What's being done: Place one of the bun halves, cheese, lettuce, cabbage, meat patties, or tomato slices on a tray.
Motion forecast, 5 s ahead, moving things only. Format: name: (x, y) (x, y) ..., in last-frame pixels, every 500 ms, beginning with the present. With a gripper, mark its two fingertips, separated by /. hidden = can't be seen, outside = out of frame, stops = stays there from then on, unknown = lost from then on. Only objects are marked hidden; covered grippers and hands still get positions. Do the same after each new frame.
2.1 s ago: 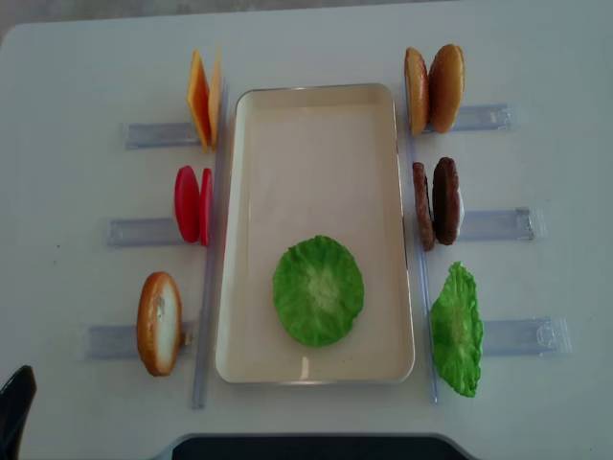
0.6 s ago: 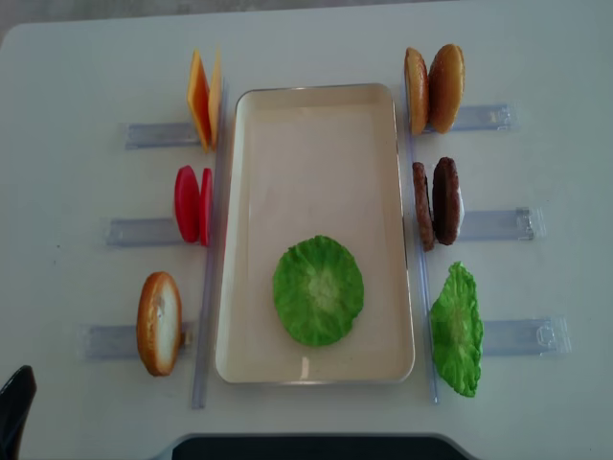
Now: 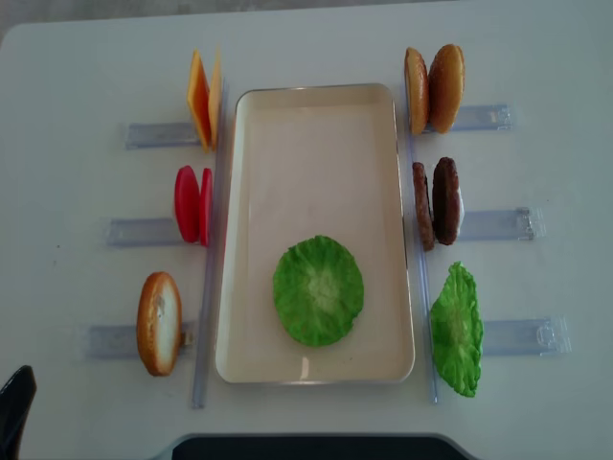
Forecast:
black robot gripper: (0, 368)/(29, 366) (0, 367)/(23, 365) (0, 368)/(21, 366) (0, 327)/(5, 321) (0, 262)/(16, 252) (0, 193)/(38, 178) (2, 166)/(52, 152) (5, 181)/(63, 162) (71, 175)/(127, 160) (163, 168)/(218, 160) (174, 186)/(228, 182)

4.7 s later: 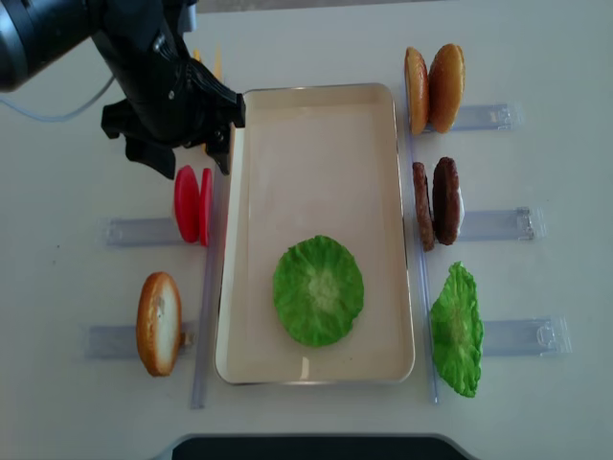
red tomato slice: (206, 207) (206, 207) (206, 207) (206, 207) (206, 207) (206, 207) (206, 207) (204, 208) (204, 192) (206, 146) (202, 137)
black robot gripper: (172, 178)/(227, 174) (175, 192)/(228, 187) (189, 204)/(239, 201) (191, 200)/(240, 197) (189, 198)/(239, 195) (190, 208)/(239, 207) (193, 211)/(231, 211) (195, 208)/(217, 208) (195, 190)/(207, 191) (194, 145)/(207, 146) (188, 137)/(201, 137)

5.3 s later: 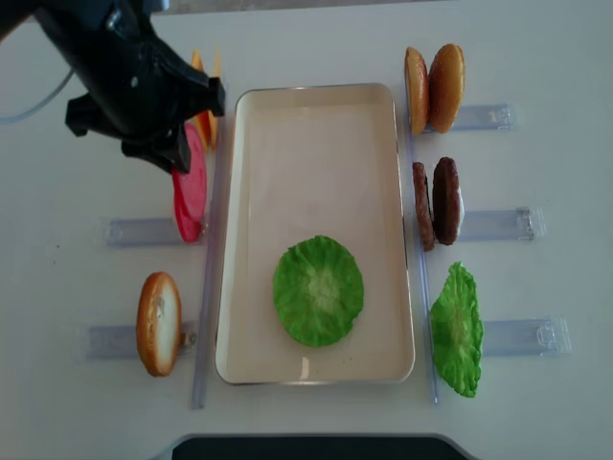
red tomato slice: (191, 171) (153, 227) (186, 232) (255, 225) (313, 232) (319, 257) (331, 256) (332, 261) (328, 265) (325, 262) (325, 259)
black robot gripper: (174, 172)/(187, 172) (136, 233)/(149, 231) (169, 240)/(180, 237) (235, 233)/(246, 229) (292, 237)/(303, 233) (301, 260)/(311, 257) (314, 261)/(323, 256) (313, 266)/(323, 262) (310, 270)/(320, 265) (308, 267)/(318, 262) (307, 265)/(317, 260)

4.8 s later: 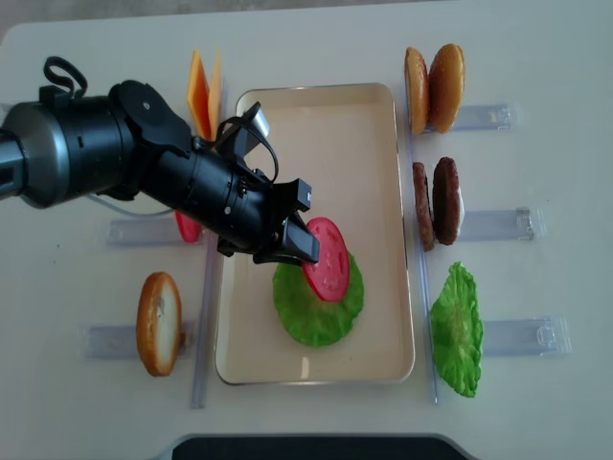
red tomato slice: (325, 259) (325, 260) (324, 266) (325, 266) (323, 269) (319, 276) (314, 283) stops
black robot gripper: (307, 264)/(317, 260) (307, 266)/(317, 261) (308, 270)/(317, 266) (308, 271)/(318, 266) (305, 275)/(317, 268) (293, 287)/(315, 274) (282, 298)/(313, 279) (270, 311)/(312, 288) (264, 288)/(308, 271) (231, 185)/(281, 178) (187, 111)/(241, 108)

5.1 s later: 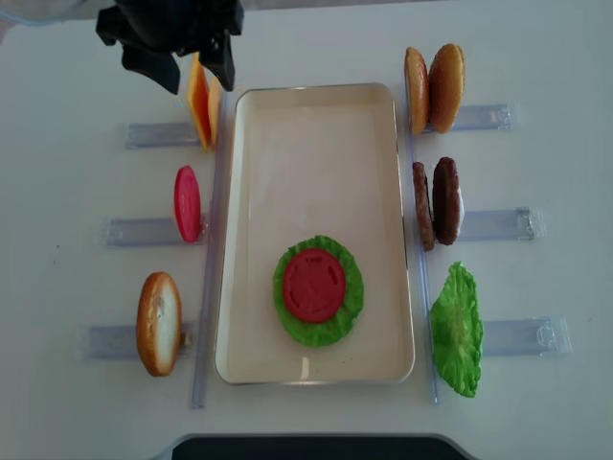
black robot gripper: (176, 94)/(231, 91) (54, 73)/(111, 68) (1, 76)/(52, 61) (0, 63)/(46, 48) outside outside (0, 387)/(7, 384) (0, 384)/(21, 382) (0, 369)/(25, 367) stops

